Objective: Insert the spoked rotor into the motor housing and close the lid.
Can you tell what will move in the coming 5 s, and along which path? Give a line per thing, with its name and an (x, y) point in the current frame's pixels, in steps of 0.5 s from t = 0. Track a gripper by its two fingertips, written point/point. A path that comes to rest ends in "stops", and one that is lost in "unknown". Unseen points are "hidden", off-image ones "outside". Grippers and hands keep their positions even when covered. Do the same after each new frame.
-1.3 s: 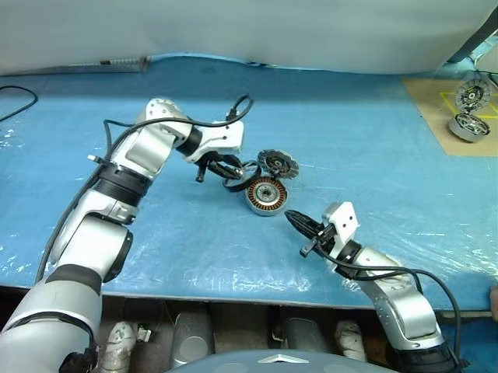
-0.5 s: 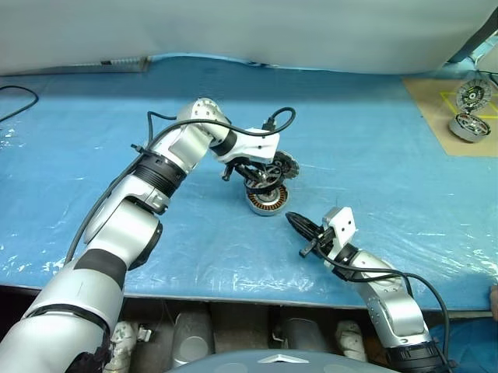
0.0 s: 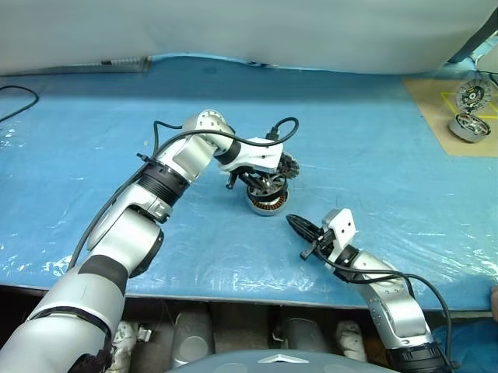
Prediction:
round metal lid: (279, 165) (281, 166) (282, 168) (283, 169) (281, 168) (277, 167) (276, 166) (259, 191) (258, 190) (260, 187) (262, 184)
left gripper: (263, 189)/(267, 184) (263, 192)/(267, 188) (263, 194)/(266, 191) (265, 198)/(268, 195) (260, 203)/(261, 199) (245, 202)/(245, 199) (229, 214)/(227, 211) (233, 204)/(231, 202) (233, 206)/(232, 204) (232, 208)/(230, 206) (231, 211)/(229, 209)
right gripper: (286, 217)/(289, 214) (286, 218)/(289, 216) (286, 220)/(289, 217) (287, 221)/(289, 218) (296, 214)/(298, 212) (302, 192)/(304, 189) (289, 162)/(293, 159) (255, 179)/(258, 176) (254, 187)/(256, 184) (258, 194)/(270, 182) (262, 200)/(284, 181)

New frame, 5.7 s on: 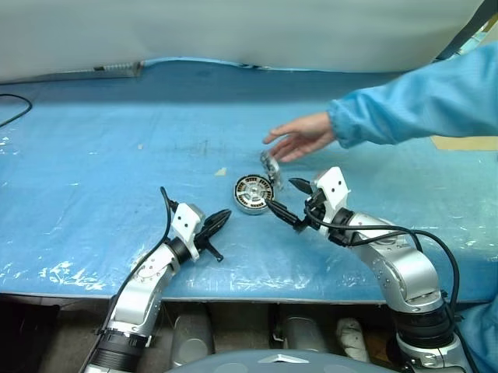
round metal lid: (271, 169) (269, 171) (266, 172) (255, 181) (253, 190) stops
left gripper: (231, 211)/(230, 210) (232, 210)/(230, 208) (232, 208)/(230, 207) (230, 209)/(228, 207) (230, 208)/(228, 207) (230, 208)/(228, 206) (229, 208)/(227, 207) (228, 209)/(227, 208) (228, 210)/(226, 209) (226, 212)/(225, 210) (225, 202)/(224, 200)
right gripper: (265, 199)/(289, 180) (289, 204)/(305, 193) (278, 164)/(282, 161) (240, 171)/(243, 168) (237, 178)/(240, 174) (231, 178)/(248, 165) (233, 190)/(257, 173) (235, 190)/(256, 174) (235, 190)/(255, 174) stops

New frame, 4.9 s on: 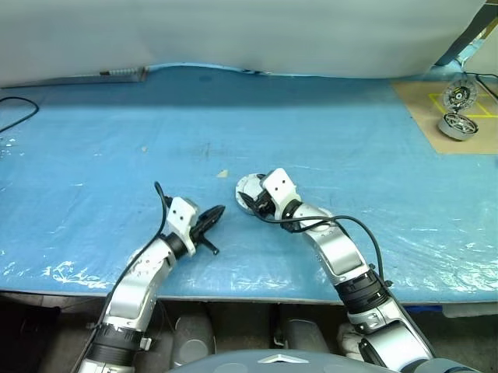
round motor housing: (256, 195) (255, 195) (255, 195) (256, 195) (258, 197) (259, 197) (259, 198) (258, 200) (258, 195) (266, 166) (251, 167)
round metal lid: (256, 192) (255, 192) (255, 192) (256, 192) (258, 193) (259, 194) (259, 194) (258, 196) (258, 191) (266, 162) (251, 163)
left gripper: (225, 207)/(223, 205) (227, 170)/(229, 167) (239, 188)/(241, 183) (240, 191)/(245, 182) (240, 194)/(249, 181) (242, 195)/(252, 180) (243, 196)/(253, 181) (243, 195)/(252, 180) (245, 183)/(255, 171) (229, 184)/(230, 164) (240, 186)/(240, 162)
right gripper: (239, 192)/(258, 175) (238, 192)/(257, 175) (237, 192)/(256, 175) (240, 193)/(260, 176) (252, 200)/(276, 183) (266, 196)/(286, 197) (262, 190)/(272, 202) (266, 203)/(273, 214) (267, 199)/(275, 211) (275, 171)/(279, 183) (261, 171)/(265, 183)

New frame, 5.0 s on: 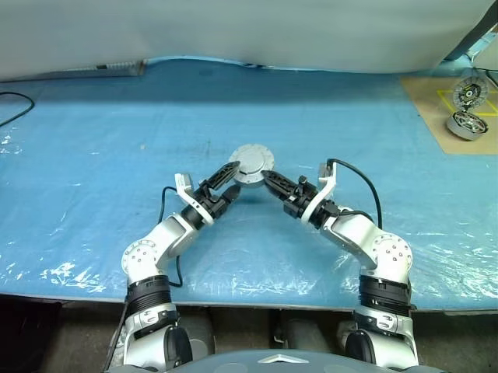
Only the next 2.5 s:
round motor housing: (251, 167) (246, 174) (239, 176) (234, 155) (239, 151) (229, 155)
round metal lid: (251, 163) (246, 171) (239, 173) (234, 151) (239, 147) (229, 151)
left gripper: (240, 186)/(240, 162) (237, 187)/(241, 162) (233, 189)/(237, 166) (232, 162)/(234, 144) (242, 155)/(245, 140) (221, 184)/(204, 178)
right gripper: (261, 171)/(265, 183) (255, 178)/(260, 191) (260, 177)/(262, 182) (261, 195)/(288, 180) (266, 195)/(293, 178) (267, 193)/(295, 180)

